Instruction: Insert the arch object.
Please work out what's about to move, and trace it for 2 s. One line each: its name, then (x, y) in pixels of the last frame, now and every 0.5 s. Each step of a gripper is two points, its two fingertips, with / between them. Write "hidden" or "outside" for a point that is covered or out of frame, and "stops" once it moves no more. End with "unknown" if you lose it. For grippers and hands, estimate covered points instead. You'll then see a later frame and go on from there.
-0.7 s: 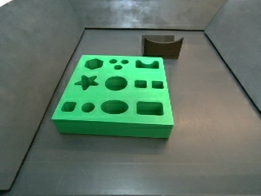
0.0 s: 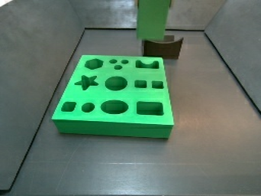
green arch block: (153, 13) (152, 25) (152, 36) (151, 46) (149, 50)
robot gripper: (137, 8)/(170, 8) (138, 20)/(169, 21) (138, 32)/(167, 34) (138, 43)/(166, 46) (137, 47)/(164, 50)

